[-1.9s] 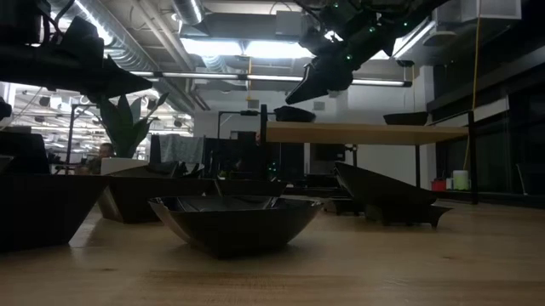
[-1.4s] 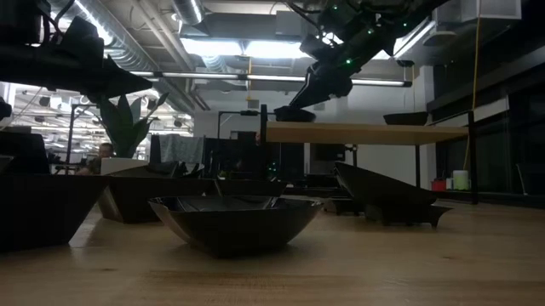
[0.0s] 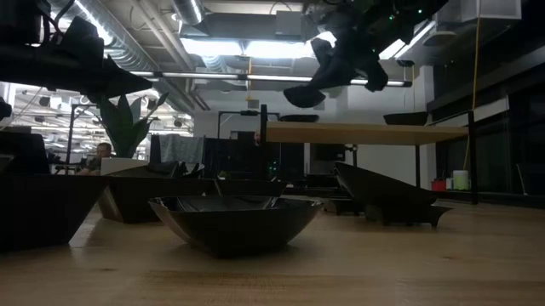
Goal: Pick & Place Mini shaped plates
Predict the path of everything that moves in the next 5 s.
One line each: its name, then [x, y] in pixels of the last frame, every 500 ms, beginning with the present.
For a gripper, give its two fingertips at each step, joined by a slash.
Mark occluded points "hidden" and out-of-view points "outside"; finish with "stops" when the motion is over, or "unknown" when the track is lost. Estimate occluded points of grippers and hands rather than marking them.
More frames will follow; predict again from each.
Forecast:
black oval mini dish: [304, 96] [310, 88] [306, 96] [303, 103] [301, 110] [299, 114] [297, 117] stops
robot's right gripper: [309, 93]/[309, 93] [322, 82]/[322, 82] [313, 98]/[313, 98] [313, 101]/[313, 101] [313, 105]/[311, 104] [313, 105]/[311, 104] [310, 100]/[308, 100] [308, 110]/[306, 111] [332, 122]/[330, 123] [337, 147]/[336, 147] [335, 166]/[334, 165]

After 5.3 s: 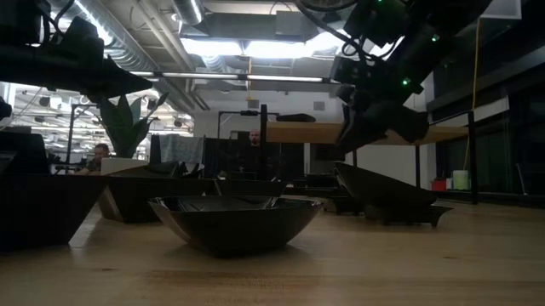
black square mini bowl: [250, 191] [250, 191] [250, 191] [250, 191] [250, 191] [248, 191] [247, 179] [255, 147] [279, 89] [302, 57] [324, 71]
robot's right gripper: [331, 161]/[330, 159] [299, 151]/[298, 147] [260, 152]/[256, 143] [251, 168]/[246, 161] [251, 200]/[246, 192] [250, 199]/[249, 196] [249, 189]/[248, 188] [255, 139]/[255, 139] [287, 74]/[287, 74] [308, 45]/[308, 45] [324, 68]/[324, 68]

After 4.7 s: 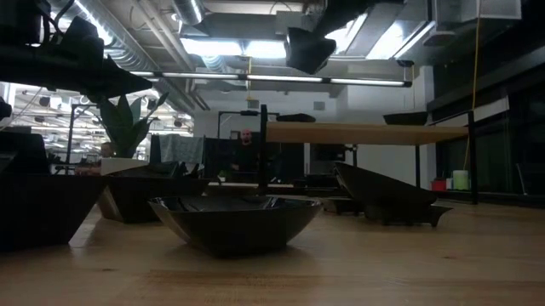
black square mini bowl: [309, 51] [338, 74] [373, 82] [400, 99] [405, 116] stops
robot's right gripper: [313, 48]/[313, 48] [336, 78]/[336, 78] [372, 83]/[372, 83] [401, 102]/[401, 102] [402, 104]/[402, 103] [393, 105]/[394, 105] [361, 85]/[362, 86] [354, 70]/[354, 71] [359, 88]/[357, 91] [418, 169]/[414, 169] [417, 178]/[414, 179]

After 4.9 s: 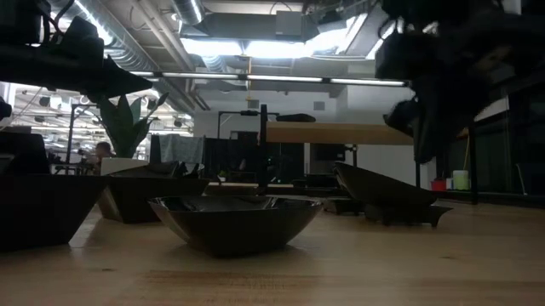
black oval mini dish: [383, 187] [383, 187] [383, 187] [383, 187] [383, 187] [384, 187] [379, 185] [368, 182] [356, 181] stops
black footed mini tray: [406, 214] [406, 214] [406, 214] [406, 214] [406, 214] [407, 214] [397, 213] [381, 211] [367, 210] stops
robot's right gripper: [421, 174]/[418, 175] [396, 182]/[394, 184] [404, 202]/[402, 204] [397, 192]/[391, 198] [400, 205]/[391, 211] [400, 212]/[394, 216] [390, 207]/[389, 208] [379, 197]/[379, 198] [360, 189]/[360, 189] [340, 173]/[340, 173] [363, 185]/[363, 185]

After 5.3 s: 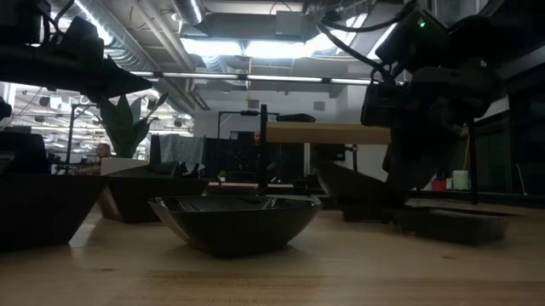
black oval mini dish: [358, 184] [362, 187] [365, 189] [366, 190] [362, 184] [356, 177] [351, 169] [280, 100] [250, 68] [264, 83] [277, 93]
robot's right gripper: [379, 211]/[379, 211] [381, 211]/[379, 214] [358, 178]/[354, 184] [368, 187]/[364, 189] [366, 207]/[362, 208] [359, 207]/[359, 207] [349, 173]/[348, 174] [288, 101]/[288, 101] [266, 66]/[266, 66] [283, 83]/[284, 83] [301, 100]/[302, 100]

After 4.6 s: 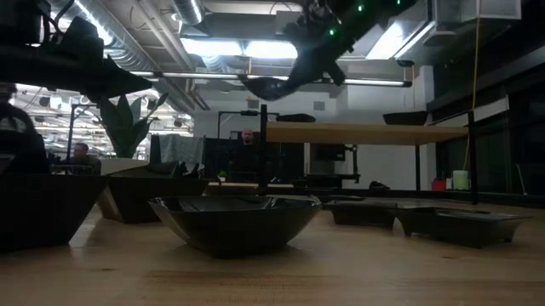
black oval mini dish: [268, 88] [279, 95] [290, 102] [299, 107] [297, 108] [296, 116] stops
robot's right gripper: [289, 90]/[289, 90] [302, 101]/[303, 101] [314, 107]/[315, 107] [316, 105]/[317, 105] [318, 111]/[320, 111] [314, 112]/[322, 113] [297, 106]/[305, 108] [283, 89]/[289, 94] [286, 66]/[289, 75] [300, 101]/[297, 107] [323, 183]/[319, 178]

